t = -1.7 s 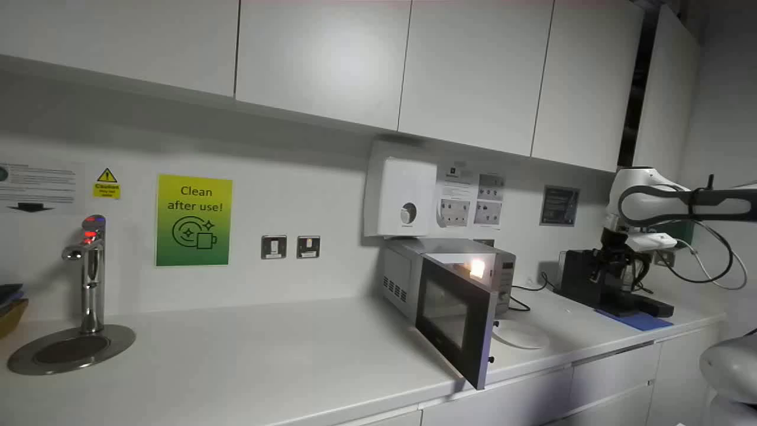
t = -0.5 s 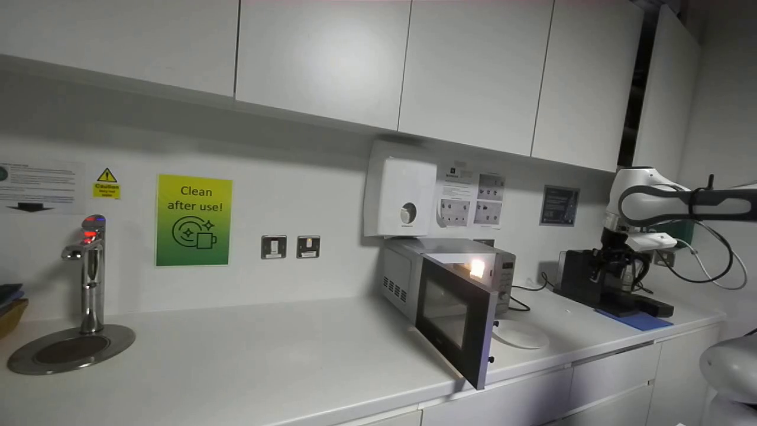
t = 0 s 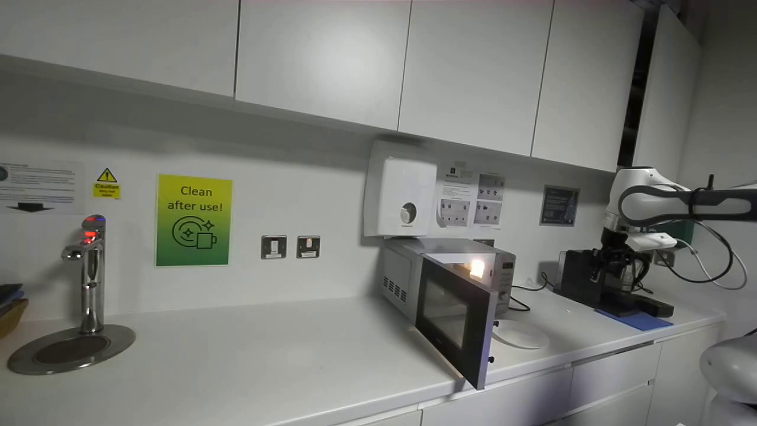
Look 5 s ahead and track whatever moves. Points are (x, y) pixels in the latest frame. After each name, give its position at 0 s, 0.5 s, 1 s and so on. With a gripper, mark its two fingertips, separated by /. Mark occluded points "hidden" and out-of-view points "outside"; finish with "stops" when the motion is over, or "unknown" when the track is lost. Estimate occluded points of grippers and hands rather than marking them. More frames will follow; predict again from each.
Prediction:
gripper: (616, 277)/(594, 280) (616, 277)/(594, 280) (616, 277)/(594, 280) (616, 277)/(594, 280) (602, 279)/(582, 282) (566, 292)/(548, 293) (535, 295)/(521, 297) (509, 290)/(496, 293) (507, 290)/(495, 293) (507, 291)/(495, 294) (500, 300)/(487, 304)

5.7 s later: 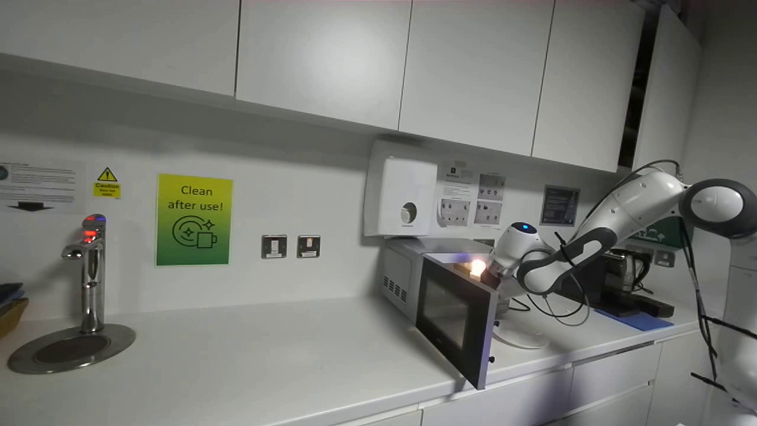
gripper: (484, 300)/(466, 304) (472, 301)/(454, 306) (470, 302)/(452, 307) (472, 300)/(454, 307) (474, 300)/(455, 306) (467, 295)/(450, 302) (460, 293)/(443, 299) (455, 286)/(437, 291) (450, 282)/(434, 285) (442, 282)/(436, 283) (440, 283)/(437, 283)

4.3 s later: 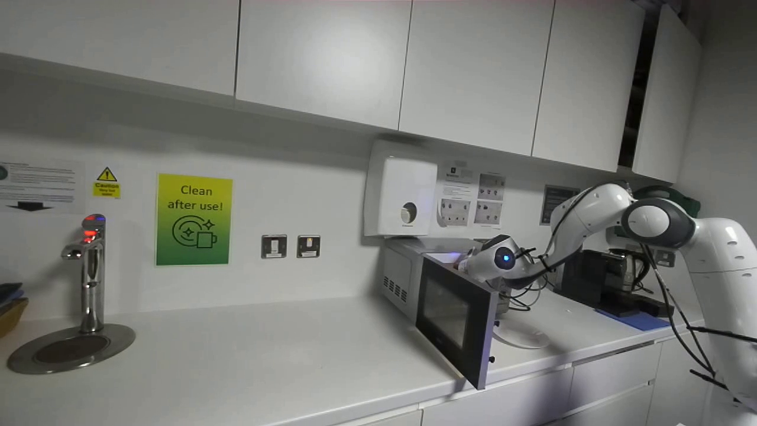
gripper: (444, 282)/(435, 284) (440, 283)/(437, 283) (440, 283)/(437, 283) (442, 282)/(438, 283) (450, 282)/(446, 283) (461, 286)/(457, 287) (472, 294)/(468, 295) (480, 300)/(477, 301) (494, 296)/(490, 297) (506, 282)/(502, 283) (523, 267)/(518, 267)

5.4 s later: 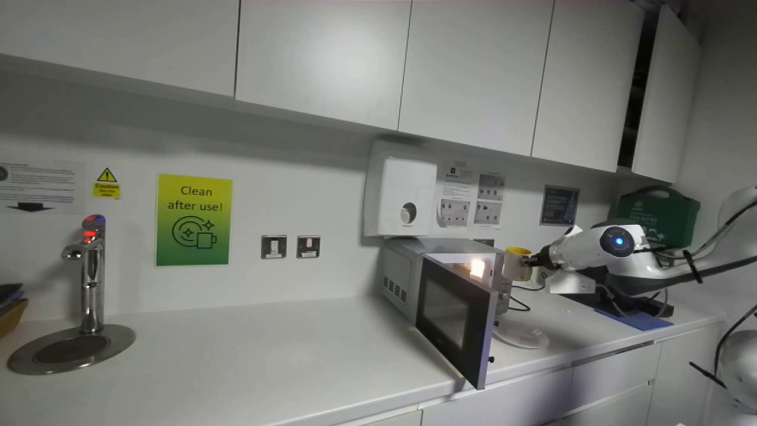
white and yellow mug: (518, 264) (521, 265) (524, 266) (528, 265) (546, 259) (567, 258) (579, 268) (580, 284) (575, 296) (572, 303) (570, 310)
gripper: (526, 264)/(522, 264) (525, 268)/(521, 268) (528, 269)/(524, 269) (536, 265)/(531, 264) (554, 257)/(549, 256) (577, 257)/(572, 256) (591, 266)/(585, 264) (587, 283)/(582, 282) (586, 289)/(581, 287) (582, 299)/(577, 298) (576, 307)/(571, 306)

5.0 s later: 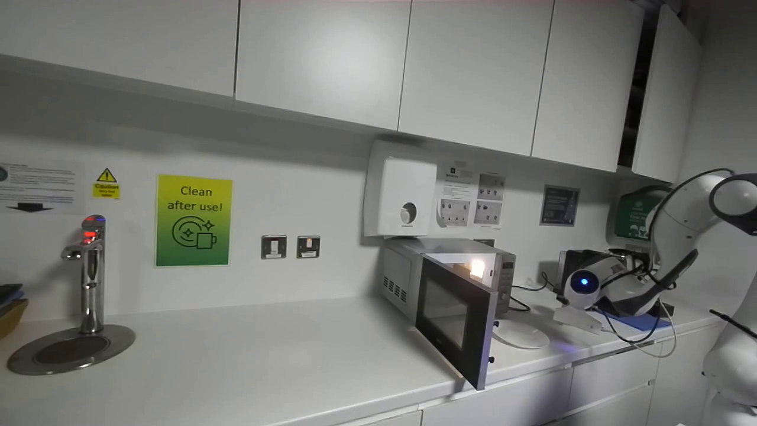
gripper: (576, 307)/(571, 306) (573, 312)/(568, 310) (576, 311)/(565, 308) (578, 310)/(555, 302) (554, 308)/(531, 299) (527, 301)/(504, 293) (508, 307)/(486, 300) (506, 321)/(483, 316) (511, 315)/(491, 322) (522, 305)/(507, 320) (522, 304)/(510, 323)

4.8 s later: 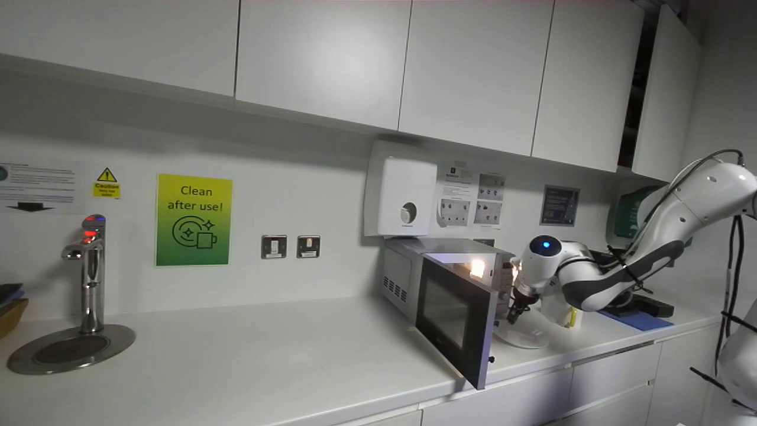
white plate: (519, 335) (519, 335) (519, 335) (519, 335) (519, 335) (520, 335) (519, 331) (517, 327) (513, 324) (507, 322) (500, 321)
gripper: (522, 303)/(510, 321) (521, 309)/(510, 328) (519, 317)/(509, 337) (519, 322)/(511, 344) (518, 323)/(514, 346) (518, 323)/(517, 346) (518, 331)/(518, 343) (517, 336)/(517, 337) (514, 332)/(514, 333) (508, 329)/(508, 330) (501, 327)/(501, 328)

